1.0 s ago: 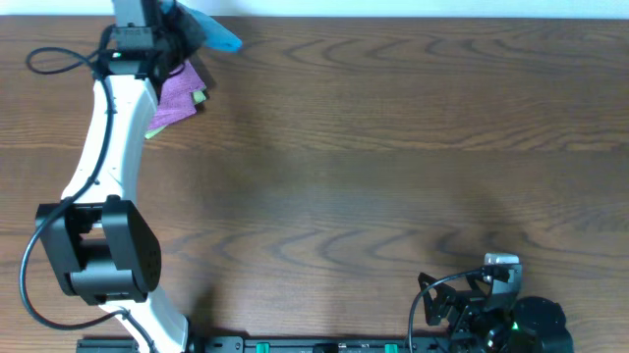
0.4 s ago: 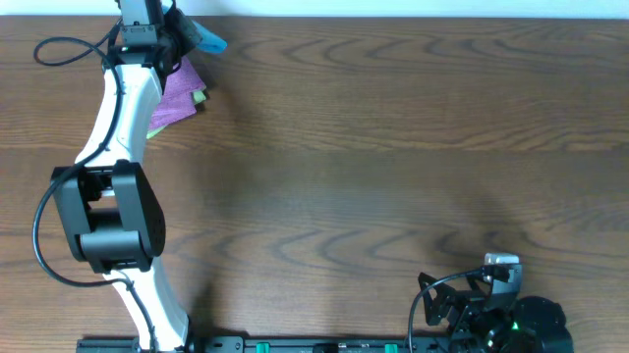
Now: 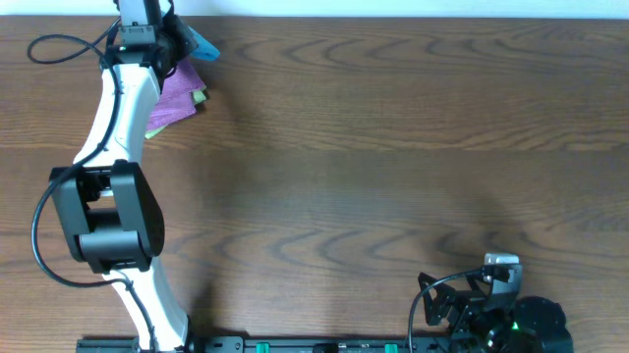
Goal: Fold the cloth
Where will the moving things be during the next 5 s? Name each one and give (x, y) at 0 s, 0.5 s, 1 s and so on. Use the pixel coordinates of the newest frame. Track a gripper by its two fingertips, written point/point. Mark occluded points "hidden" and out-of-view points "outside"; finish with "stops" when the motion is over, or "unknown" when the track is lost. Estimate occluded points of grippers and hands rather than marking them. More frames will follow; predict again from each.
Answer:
blue cloth: (177, 37) (164, 44) (147, 59) (149, 68) (146, 68) stops
robot's left gripper: (176, 37)/(176, 36) (161, 44)/(161, 44) (133, 69)/(134, 69) (137, 85)/(138, 84) (118, 95)/(137, 85) (102, 106)/(135, 89) (97, 101)/(135, 80) (98, 91)/(137, 68) (112, 84)/(160, 65) (107, 131)/(163, 113) (108, 192)/(167, 177)

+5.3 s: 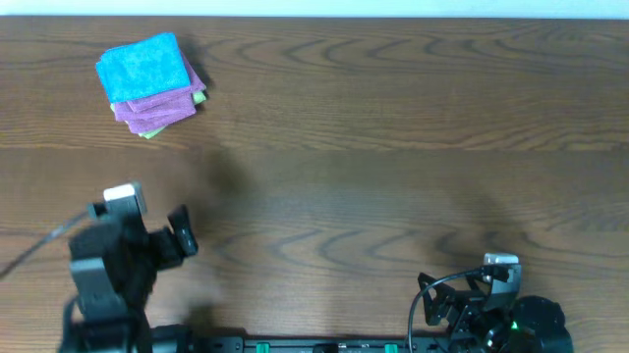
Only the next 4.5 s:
robot's left gripper: (129, 219)/(183, 207) (148, 247)/(199, 242) (151, 259)/(201, 258) (153, 264)/(203, 263) stops
robot's right gripper: (421, 277)/(465, 275) (421, 277)/(465, 275) (421, 277)/(465, 275) (421, 277)/(465, 275) (421, 275)/(464, 275) (427, 240)/(476, 234) (429, 248)/(479, 241) (426, 252)/(474, 246) stops

